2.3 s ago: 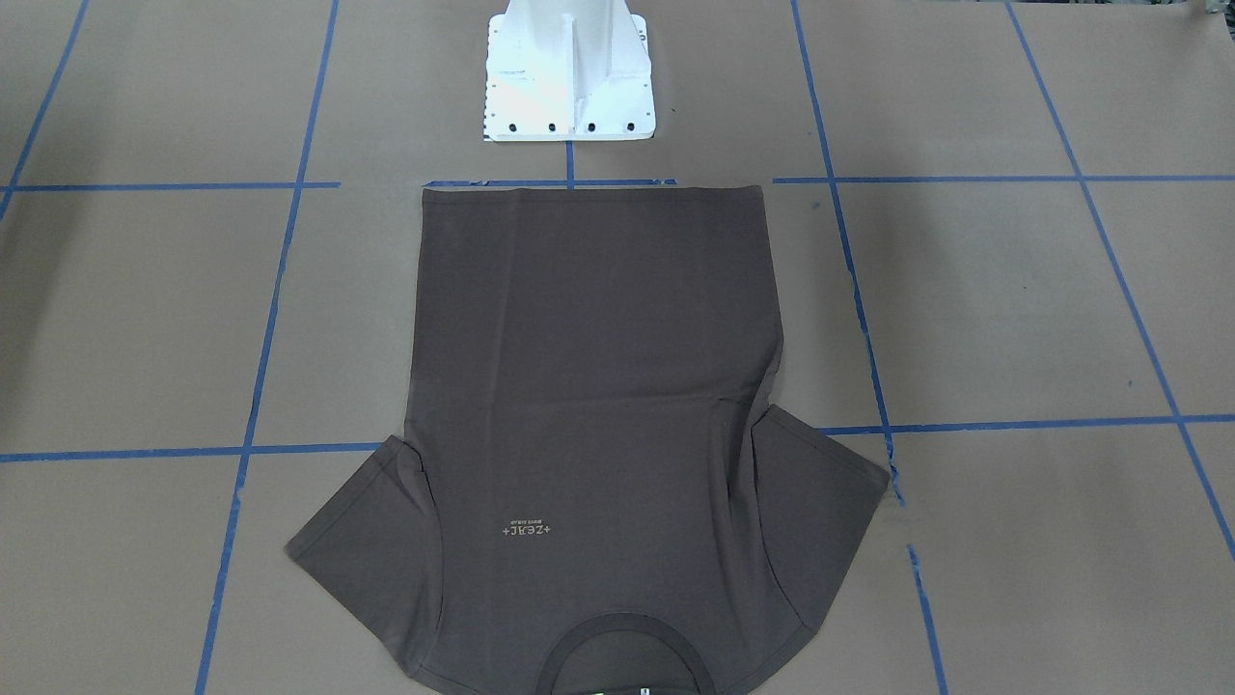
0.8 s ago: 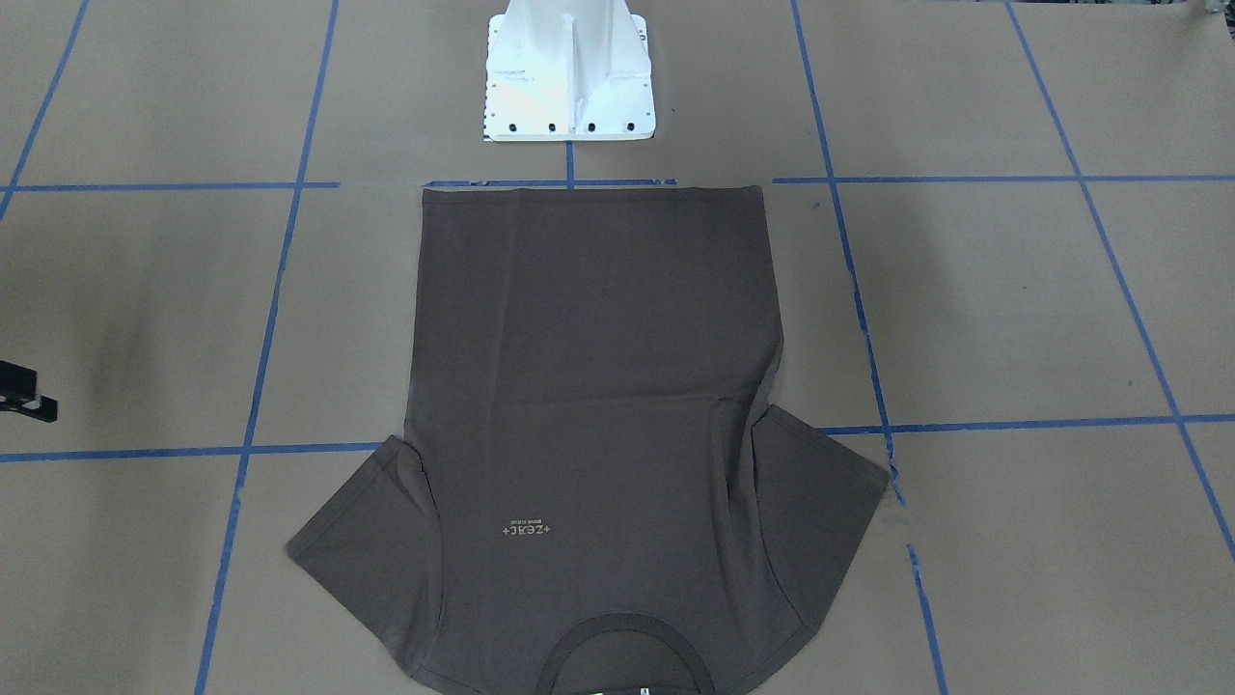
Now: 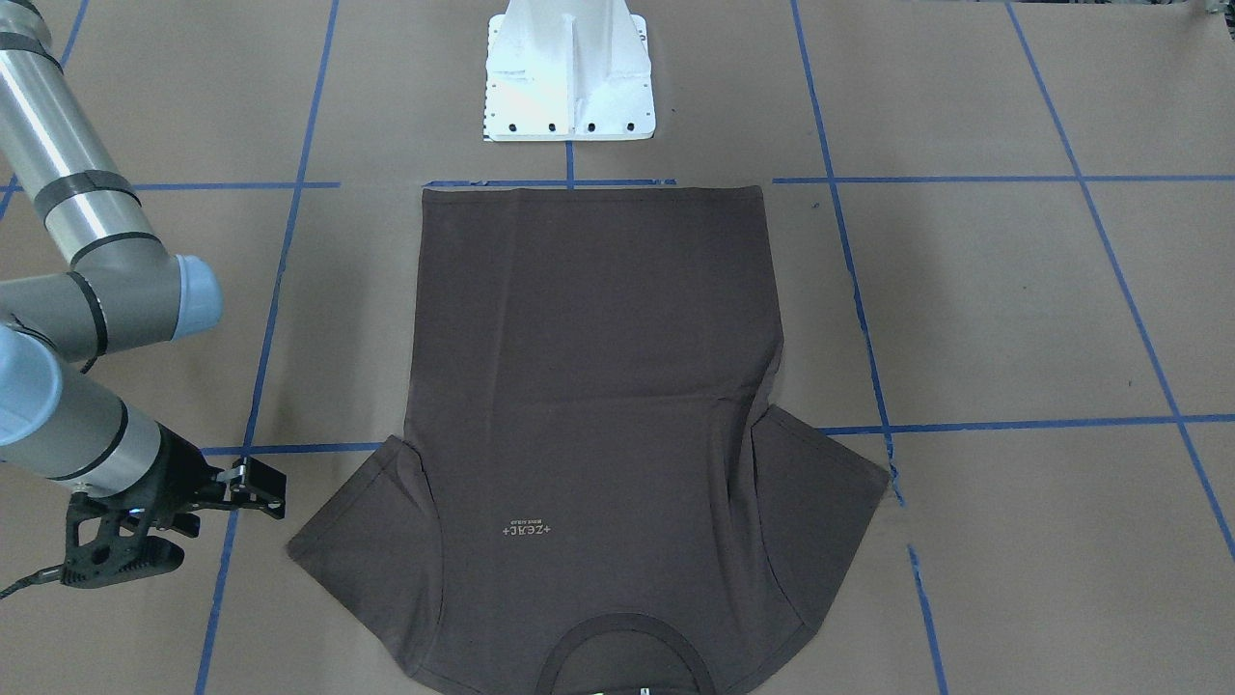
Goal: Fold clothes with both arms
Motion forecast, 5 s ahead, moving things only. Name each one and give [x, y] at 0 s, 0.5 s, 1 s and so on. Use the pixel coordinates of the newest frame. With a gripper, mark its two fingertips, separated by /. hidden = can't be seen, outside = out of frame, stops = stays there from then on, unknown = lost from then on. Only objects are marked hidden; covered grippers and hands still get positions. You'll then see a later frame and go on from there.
robot's left gripper: outside outside outside outside outside outside outside outside outside outside/[1163, 402] [1022, 443]/[950, 439]
robot's right gripper: [280, 511]/[201, 529] [329, 533]/[250, 549] [329, 538]/[257, 552] [324, 540]/[259, 552] [307, 549]/[292, 552] [326, 555]/[325, 556] [427, 529]/[426, 530] [508, 518]/[506, 518] [532, 513]/[498, 523] [532, 492]/[454, 509] [427, 463]/[342, 468]

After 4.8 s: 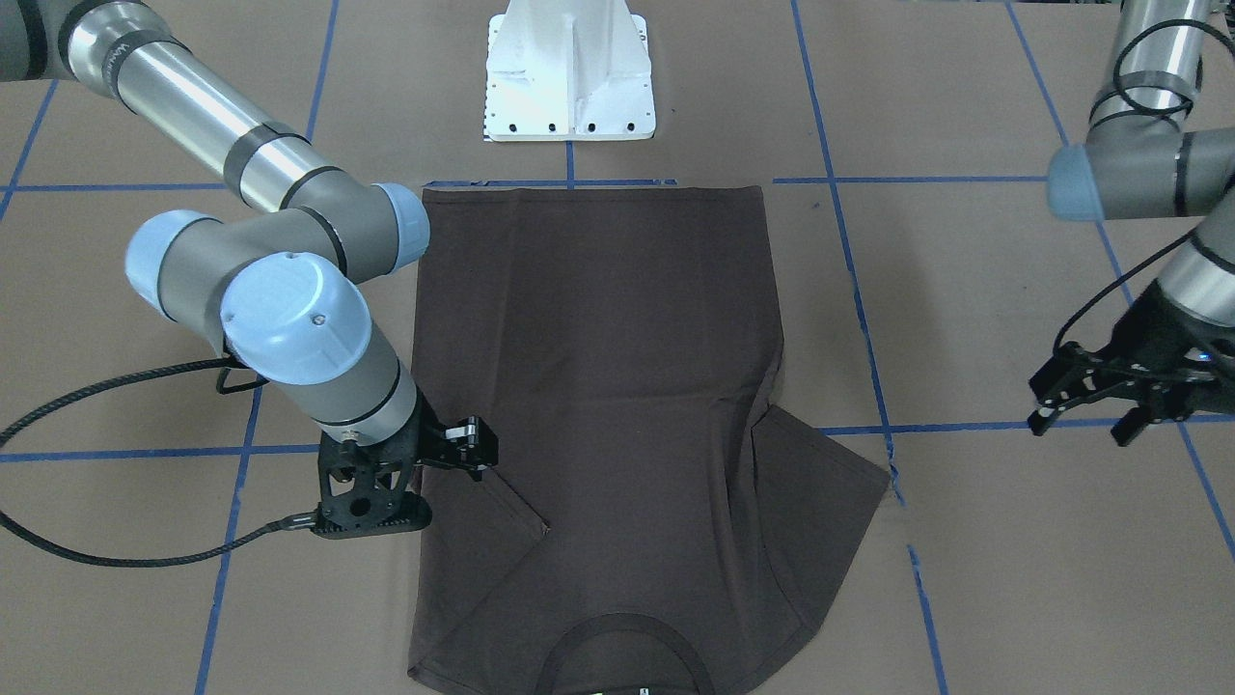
robot's left gripper: [1114, 442]/[1035, 431] [941, 437]/[874, 440] [908, 458]/[844, 466] [907, 467]/[844, 474] [906, 472]/[846, 479] [892, 479]/[853, 483] [866, 487]/[862, 487] [892, 509]/[891, 509] [886, 523]/[884, 523] [799, 505]/[798, 505] [685, 488]/[683, 488]
robot's right gripper: [474, 473]/[392, 483] [383, 456]/[298, 459] [376, 454]/[292, 458] [387, 451]/[303, 454] stops

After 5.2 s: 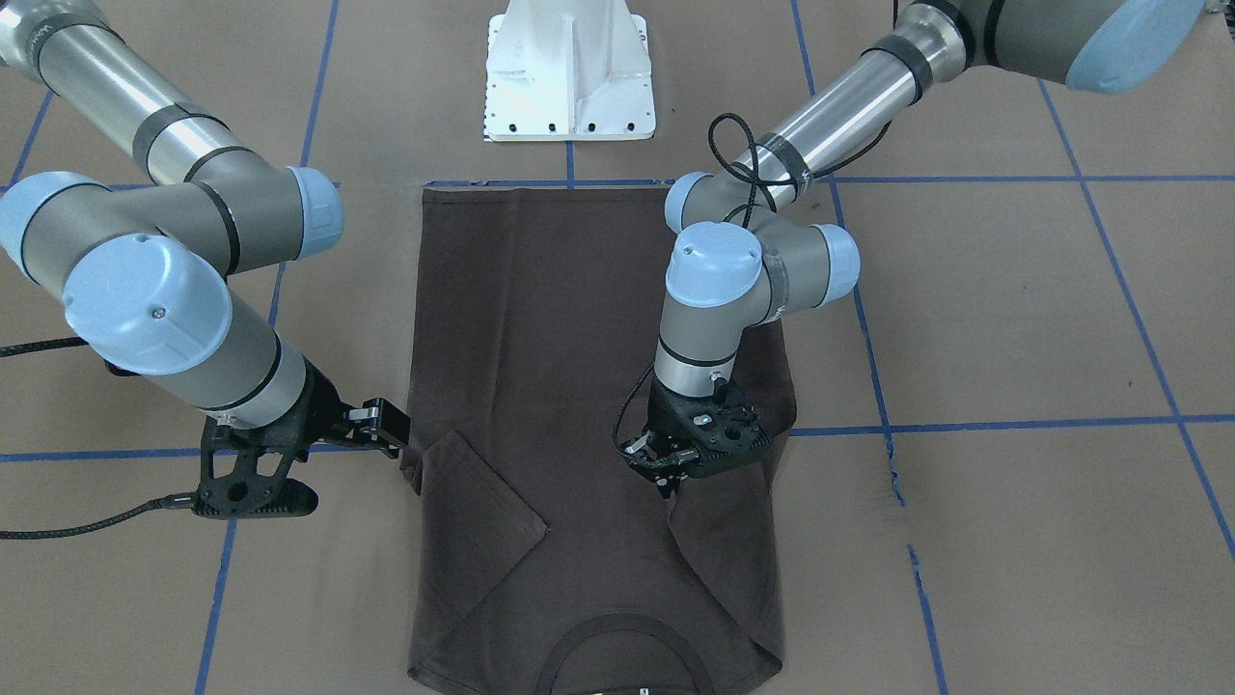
robot's left gripper: [668, 494]/[666, 494] [678, 487]/[641, 495] [733, 410]/[663, 415] [801, 350]/[731, 347] [815, 336]/[744, 333] [812, 333]/[742, 329] [812, 333]/[741, 329] [812, 331]/[741, 327] [813, 330]/[742, 325] [815, 329]/[744, 325] [813, 283]/[749, 284]
robot's right gripper: [393, 450]/[310, 454] [396, 449]/[314, 455] [425, 374]/[350, 373] [452, 241]/[389, 236] [457, 191]/[400, 184] [458, 190]/[403, 185] [447, 189]/[390, 181] [449, 194]/[395, 186] [433, 199]/[417, 196] [426, 197]/[426, 197] [428, 187]/[428, 187]

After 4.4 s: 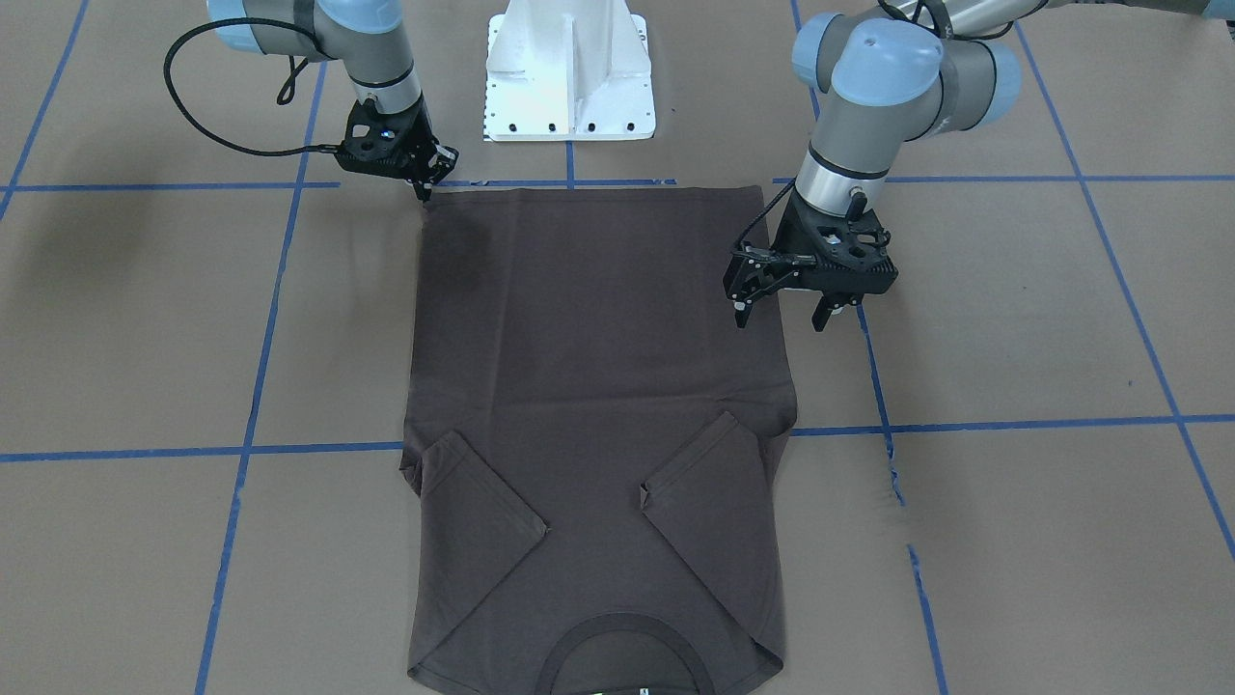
dark brown T-shirt: [598, 442] [598, 442] [598, 442] [598, 442] [598, 442] [598, 442] [598, 442] [598, 442] [598, 439] [593, 417] [589, 395]
robot's left gripper: [813, 330]/[742, 326] [819, 306]/[752, 305] [796, 224]/[739, 231] [774, 190]/[728, 205] [774, 192]/[731, 207] [770, 195]/[735, 207] [762, 196]/[743, 204] [766, 194]/[741, 203] [764, 195]/[745, 202] [754, 192]/[753, 193] [746, 160]/[745, 160]
robot's right gripper: [425, 198]/[425, 198] [428, 190]/[428, 190] [427, 186]/[427, 186] [426, 190]/[425, 190] [427, 191]/[427, 191] [428, 190]/[428, 190] [427, 189]/[427, 189] [426, 190]/[426, 190] [426, 190]/[426, 190] [423, 191]/[422, 191] [408, 160]/[408, 160]

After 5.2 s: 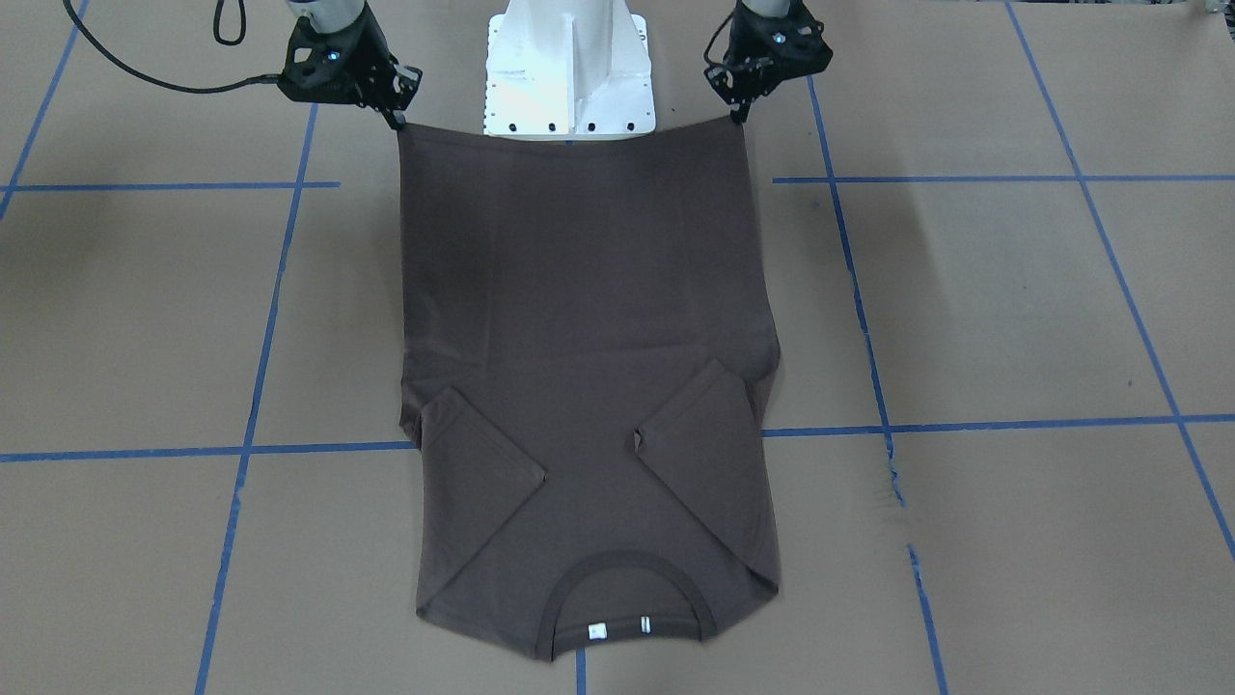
dark brown T-shirt: [587, 386] [583, 376] [578, 366] [576, 361] [583, 382] [589, 398] stops
robot's left gripper: [736, 122]/[736, 122] [722, 41]/[721, 41] [734, 78]/[733, 78] [766, 165]/[765, 165] [802, 295]/[801, 296] [829, 391]/[828, 391] [818, 430]/[817, 430] [820, 436]/[817, 437] [842, 433]/[793, 440] [847, 417]/[771, 426] [845, 411]/[768, 419]
robot's right gripper: [399, 127]/[398, 127] [378, 59]/[378, 59] [381, 117]/[380, 117] [376, 242]/[376, 242] [385, 374]/[385, 374] [380, 472]/[380, 472] [390, 498]/[390, 498] [405, 497]/[386, 493] [406, 443]/[340, 435] [427, 342]/[364, 334] [445, 314]/[387, 307]

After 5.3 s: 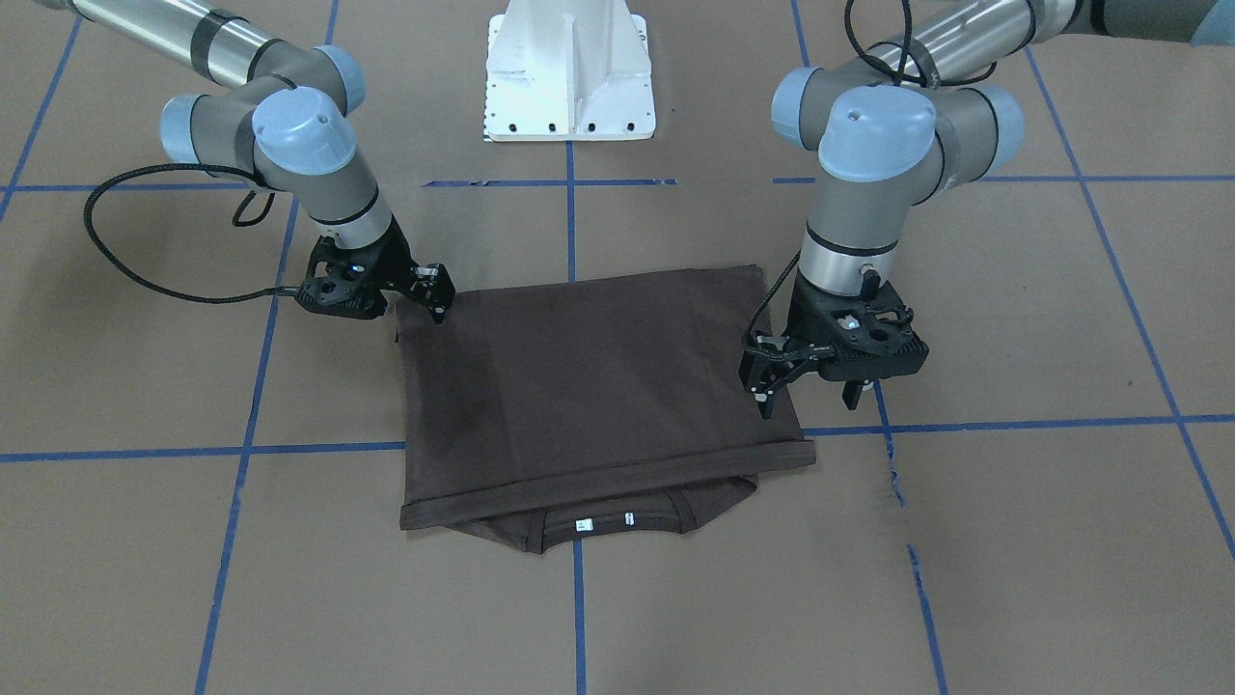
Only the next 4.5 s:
dark brown T-shirt: [589, 404] [560, 380] [531, 357] [497, 326] [442, 265] [442, 265] [442, 265] [442, 265] [446, 268] [450, 271]
robot's left gripper: [845, 408]/[768, 415] [845, 406]/[767, 414] [845, 406]/[767, 414] [842, 403]/[764, 411] [823, 386]/[747, 395] [741, 264]/[676, 276] [648, 181]/[600, 198] [634, 202]/[592, 217] [623, 219]/[609, 224] [627, 239]/[626, 239]
robot's right gripper: [440, 319]/[384, 312] [418, 325]/[400, 323] [395, 305]/[394, 305] [341, 199]/[340, 199] [340, 118]/[330, 118] [374, 138]/[323, 138] [361, 156]/[299, 160] [365, 165]/[302, 169] stops

